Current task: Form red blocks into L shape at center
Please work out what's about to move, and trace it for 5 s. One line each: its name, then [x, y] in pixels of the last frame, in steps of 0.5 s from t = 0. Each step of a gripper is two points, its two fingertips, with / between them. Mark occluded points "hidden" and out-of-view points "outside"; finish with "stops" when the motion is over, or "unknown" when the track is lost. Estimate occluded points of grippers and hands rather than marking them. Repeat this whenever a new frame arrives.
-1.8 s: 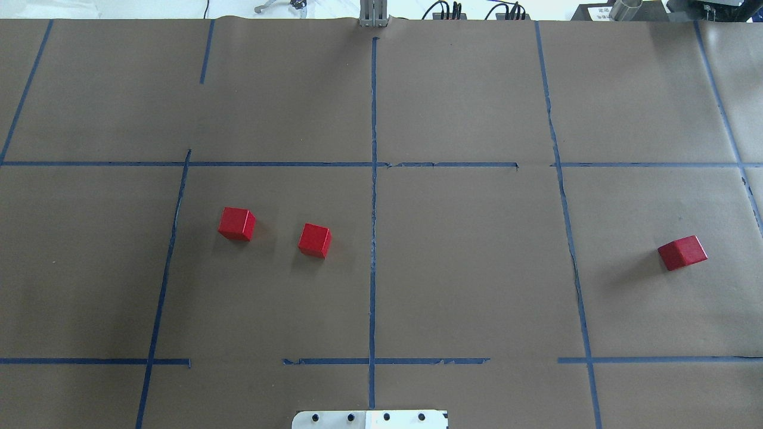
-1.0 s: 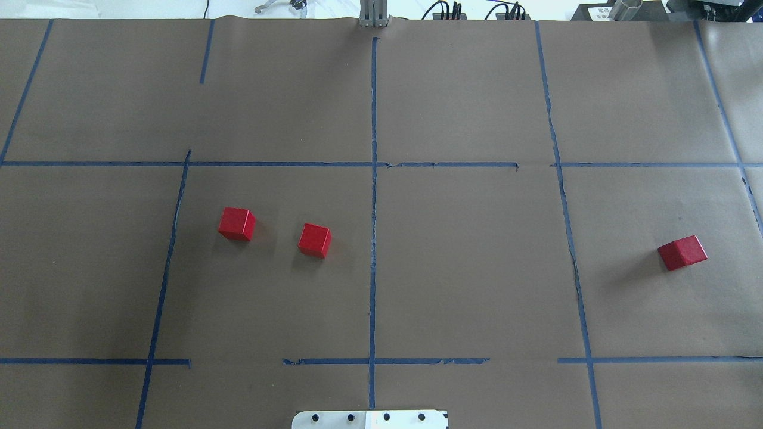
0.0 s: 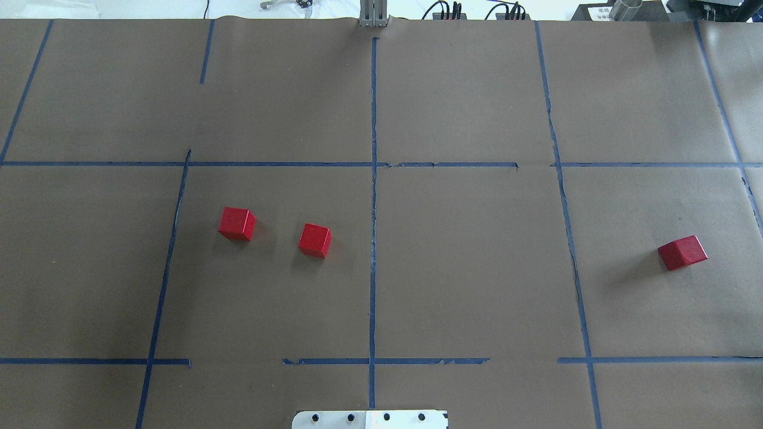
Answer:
red cube: [682, 253] [682, 253] [682, 253] [682, 253] [682, 253] [654, 251] [569, 246] [484, 241] [416, 242] [376, 246] [376, 247]
robot's right gripper: outside [751, 223]/outside [704, 244]/[745, 234] [687, 255]/[726, 241] [672, 259]/[710, 245] [662, 258]/[687, 249] [615, 237]/[637, 229] [483, 240]/[509, 237] [383, 240]/[410, 241] [364, 245]/[390, 248] [365, 247]/[391, 248]

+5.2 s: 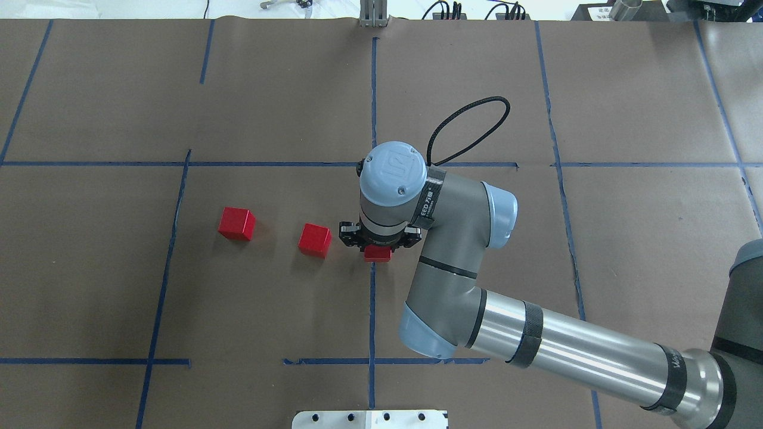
robot's left gripper: outside outside outside outside outside [115, 182]/[149, 195] [236, 212]/[275, 225] [272, 232]/[315, 240] [294, 240]/[337, 244] [296, 240]/[337, 246] [301, 239]/[333, 247]
robot's right gripper: [365, 248]/[391, 249] [364, 254]/[389, 254] [361, 257]/[389, 257] [350, 252]/[395, 253] [385, 232]/[433, 235] [433, 242]/[483, 245] [465, 250]/[515, 254] [495, 261]/[545, 266] stops

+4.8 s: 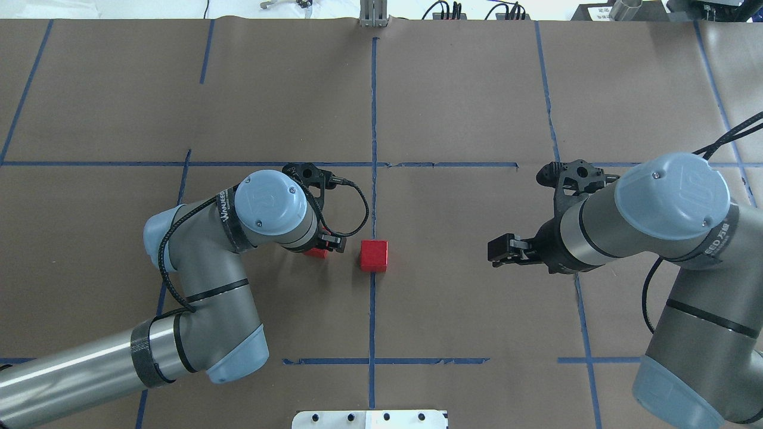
red cube: [315, 240] [315, 240] [331, 214] [354, 221] [371, 226] stops
robot's left gripper: [296, 239]/[336, 248] [309, 232]/[334, 239] [336, 209]/[361, 212] [356, 219]/[381, 220] [362, 229]/[388, 230] [364, 232]/[389, 232] [365, 234]/[391, 235] [365, 235]/[391, 235] [359, 234]/[398, 235] [348, 213]/[394, 214] [267, 189]/[312, 194]
robot's right gripper: [496, 262]/[547, 267] [496, 261]/[547, 267] [496, 259]/[548, 267] [510, 258]/[561, 267] [518, 255]/[570, 264] [518, 255]/[569, 265] [516, 255]/[568, 265] [517, 256]/[568, 265] [517, 255]/[569, 265] [519, 252]/[571, 262] [523, 248]/[575, 258]

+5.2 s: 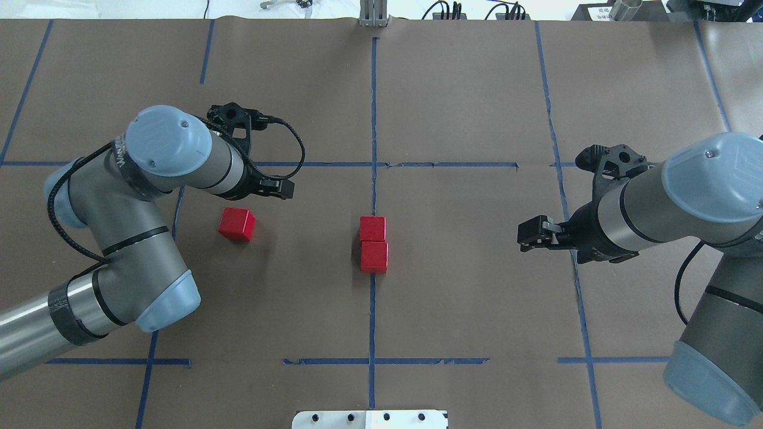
red cube: [236, 224] [236, 224] [236, 224] [236, 224] [236, 224] [246, 222] [277, 214] [294, 213] [315, 217] [331, 224] [336, 228]
robot's left gripper: [246, 190]/[290, 195] [228, 199]/[271, 204] [215, 207]/[258, 213] [218, 217]/[260, 223] [221, 222]/[261, 227] [243, 224]/[269, 226] [277, 218]/[303, 208] [297, 226]/[310, 202] [324, 237]/[328, 210] [334, 238]/[336, 212] [338, 242]/[340, 217]

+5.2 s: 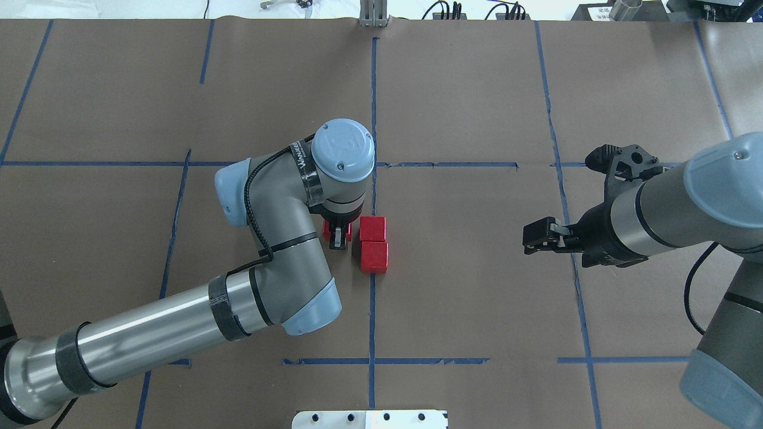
robot's left gripper: [341, 242]/[343, 217] [344, 242]/[346, 217] [346, 245]/[348, 220] [348, 247]/[350, 222] [350, 247]/[352, 222] [350, 247]/[352, 222] [352, 247]/[354, 222] [355, 251]/[357, 223] [354, 254]/[358, 212] [342, 241]/[348, 197] [284, 230]/[307, 184]
robot's right gripper: [527, 249]/[580, 260] [528, 250]/[580, 261] [527, 250]/[580, 262] [528, 250]/[580, 262] [529, 251]/[582, 262] [530, 251]/[582, 263] [530, 251]/[582, 263] [530, 251]/[582, 263] [530, 251]/[583, 263] [534, 250]/[586, 262] [569, 226]/[622, 240]

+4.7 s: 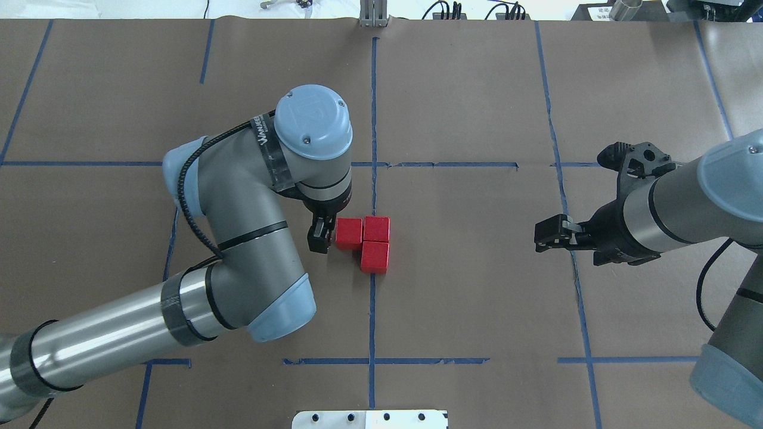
robot's left gripper: [326, 241]/[338, 196] [256, 216]/[285, 172] [153, 183]/[200, 152] [28, 147]/[86, 133] outside outside outside outside outside outside outside
robot's right gripper: [540, 246]/[593, 257] [593, 217]/[646, 230] [678, 197]/[731, 205] outside outside outside outside outside outside outside outside

